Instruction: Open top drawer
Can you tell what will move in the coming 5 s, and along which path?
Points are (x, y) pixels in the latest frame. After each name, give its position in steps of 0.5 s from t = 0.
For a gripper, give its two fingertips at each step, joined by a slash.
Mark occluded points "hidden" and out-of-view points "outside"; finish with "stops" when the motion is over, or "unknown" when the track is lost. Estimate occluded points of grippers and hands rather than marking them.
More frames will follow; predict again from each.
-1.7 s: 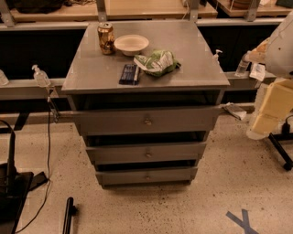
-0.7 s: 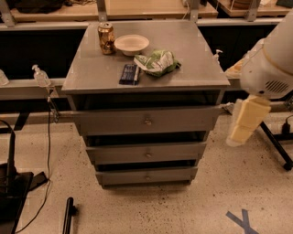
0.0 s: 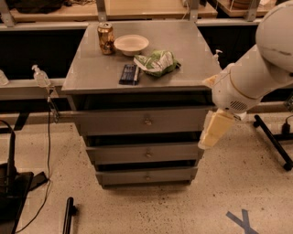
robot gripper: (203, 82)/(201, 147) (202, 82)/(201, 148) (198, 87)/(199, 151) (193, 91)/(196, 153) (192, 89)/(195, 151) (188, 92)/(193, 151) (183, 97)/(190, 152) (180, 101)/(187, 153) (176, 101)/(183, 149) (174, 99)/(179, 145) (173, 100)/(176, 141)

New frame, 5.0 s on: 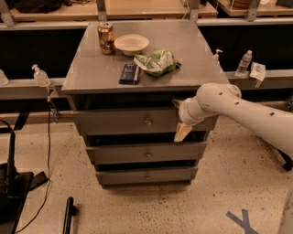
robot gripper: (173, 100)/(176, 141) (172, 101)/(178, 145) (172, 104)/(180, 150) (171, 107)/(182, 154) (171, 104)/(180, 150) (170, 99)/(178, 145) (168, 99)/(174, 142) (169, 99)/(174, 144) (170, 101)/(176, 146) (171, 105)/(179, 151) (173, 109)/(184, 155)

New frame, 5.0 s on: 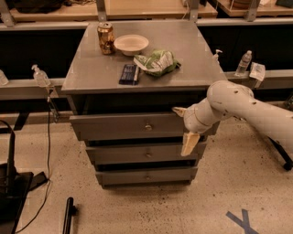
gray drawer with metal knob: (146, 117) (146, 117) (146, 117) (146, 117) (146, 117) (146, 117) (146, 117) (147, 120) (147, 122) (148, 126) (148, 129)
robot gripper: (173, 109)/(184, 155) (174, 112)/(187, 159) (176, 115)/(191, 163) (175, 104)/(190, 151) (173, 103)/(188, 148) (170, 106)/(186, 149) (168, 109)/(185, 150) (168, 113)/(186, 155) (170, 120)/(191, 162) (176, 126)/(198, 170) (186, 133)/(209, 177)

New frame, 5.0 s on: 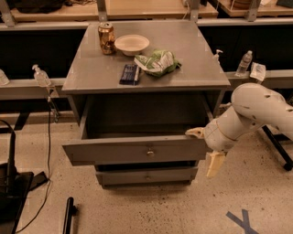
gray drawer with metal knob: (148, 129) (148, 130) (148, 131) (148, 131) (148, 131) (148, 131) (148, 132) (149, 134) (149, 137) (149, 140) (149, 143)
robot gripper: (186, 133)/(209, 177) (186, 125)/(206, 168) (185, 115)/(200, 154) (182, 110)/(193, 142) (177, 118)/(184, 138) (172, 127)/(176, 134) (169, 134)/(171, 137) (170, 141)/(172, 145) (176, 146)/(179, 150) (182, 150)/(185, 154) (189, 154)/(191, 159)

